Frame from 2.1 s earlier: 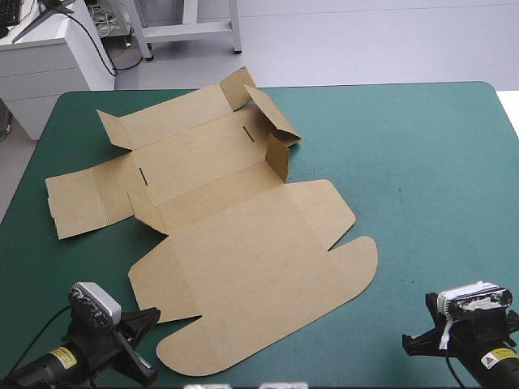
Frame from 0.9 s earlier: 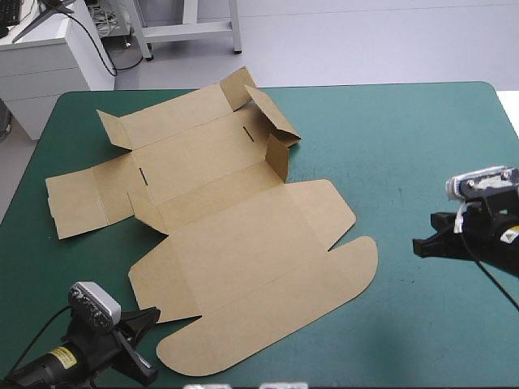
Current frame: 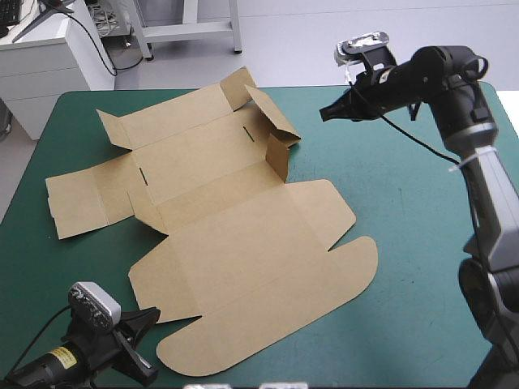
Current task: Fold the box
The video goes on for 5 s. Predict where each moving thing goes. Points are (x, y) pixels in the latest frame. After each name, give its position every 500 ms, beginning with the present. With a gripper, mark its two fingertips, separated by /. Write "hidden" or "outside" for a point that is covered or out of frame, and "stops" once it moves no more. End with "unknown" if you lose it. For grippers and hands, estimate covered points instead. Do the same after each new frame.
brown cardboard box: (220, 220) (220, 220) (220, 220) (220, 220) (220, 220) (220, 220) (221, 220) (223, 222) (229, 229) (233, 236) (232, 239)
right gripper: (350, 116)/(352, 107) (304, 121)/(307, 113) (294, 131)/(297, 123) (289, 139)/(295, 132) (280, 150)/(291, 147) (276, 156)/(288, 152) (277, 158)/(284, 156) (277, 159)/(280, 158) (270, 158)/(273, 156) (265, 156)/(268, 154) (262, 158)/(264, 155)

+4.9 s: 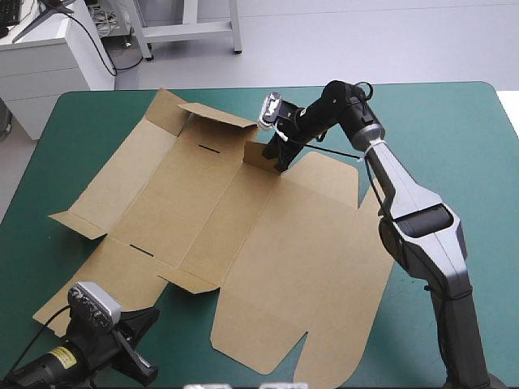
brown cardboard box: (232, 237) (231, 245) (236, 257) (241, 270) (238, 261) (231, 258) (225, 256) (218, 250) (214, 247) (218, 250) (218, 250)
right gripper: (263, 156)/(265, 153) (259, 164)/(261, 162) (265, 176)/(267, 174) (273, 189)/(276, 187) (260, 187)/(262, 184) (250, 190)/(251, 186) (242, 190)/(244, 187) (232, 183)/(233, 180) (224, 180)/(225, 176) (236, 188)/(240, 169) (343, 151)/(348, 136)

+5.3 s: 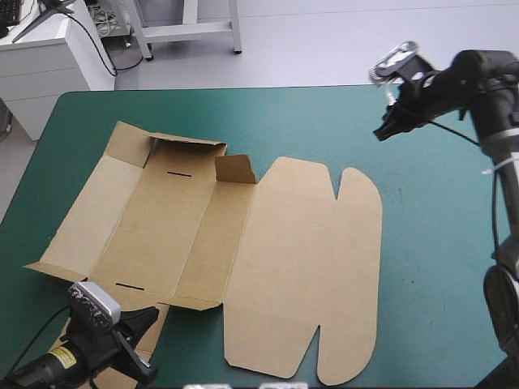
brown cardboard box: (218, 250) (218, 250) (218, 250) (218, 249) (219, 247) (220, 246) (220, 246) (220, 246) (220, 246) (225, 246) (239, 248)
left gripper: (154, 307)/(158, 311) (153, 301)/(157, 305) (151, 295)/(155, 299) (157, 238)/(157, 244) (100, 191)/(100, 205) (58, 171)/(57, 188) (50, 187)/(53, 198) (61, 209)/(68, 210) (72, 216)/(80, 214) (101, 210)/(107, 207) (120, 213)/(126, 210)
right gripper: (405, 130)/(410, 117) (431, 197)/(435, 186) (458, 265)/(460, 254) (460, 283)/(462, 273) (457, 284)/(459, 274) (455, 284)/(457, 275) (454, 285)/(456, 275) (452, 286)/(453, 277) (444, 285)/(446, 275) stops

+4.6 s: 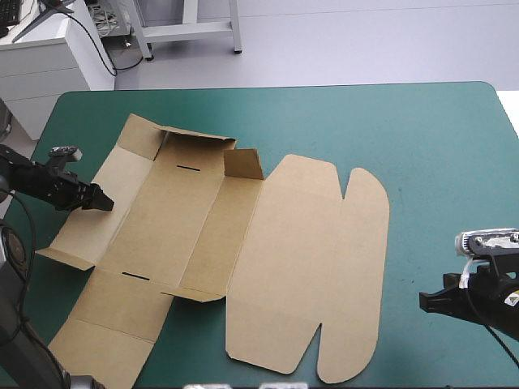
brown cardboard box: (226, 246) (243, 249) (261, 252) (264, 253) (266, 254) (266, 257) (265, 262) (281, 258) (310, 255) (343, 251) (353, 249)
left gripper: (107, 209)/(113, 206) (124, 213)/(130, 211) (152, 212)/(158, 209) (145, 223)/(152, 222) (148, 231)/(152, 230) (151, 230)/(155, 228) (155, 226)/(158, 224) (204, 176)/(206, 178) (261, 150)/(261, 154) (305, 152)/(305, 155) (318, 153)/(318, 157)
right gripper: (443, 284)/(444, 275) (443, 284)/(444, 275) (443, 284)/(444, 275) (444, 284)/(444, 275) (443, 284)/(444, 275) (442, 284)/(443, 274) (441, 284)/(442, 274) (436, 283)/(437, 273) (434, 281)/(435, 271) (431, 279)/(432, 269) (422, 268)/(423, 259)

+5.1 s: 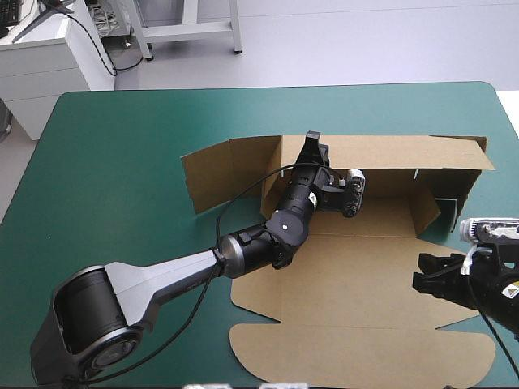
right gripper: (418, 264)/(420, 254) (417, 244)/(420, 235) (424, 200)/(427, 191) (431, 155)/(434, 147) (438, 131)/(439, 123) (441, 139)/(443, 131) (441, 150)/(442, 142) (441, 152)/(443, 144) (460, 144)/(462, 137) (459, 139)/(461, 131) (466, 146)/(468, 139)

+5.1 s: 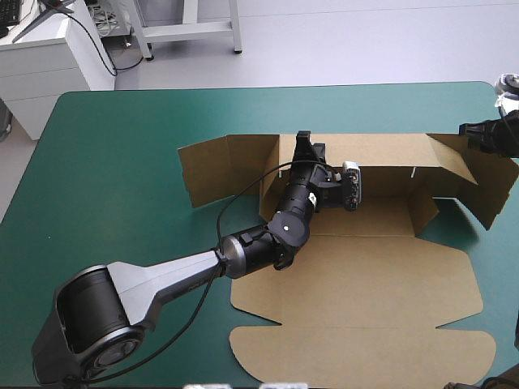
brown cardboard box: (355, 246) (355, 246) (352, 247) (352, 246) (352, 246) (350, 246) (346, 246) (342, 245) (335, 244) (332, 244) (331, 244)
right gripper: (468, 148)/(470, 140) (469, 139)/(471, 131) (463, 106)/(465, 100) (455, 118)/(457, 112) (452, 127)/(454, 120) (452, 140)/(454, 134) (453, 154)/(455, 148) (460, 160)/(462, 153) (457, 180)/(460, 173) (451, 179)/(453, 172) (453, 177)/(454, 171)

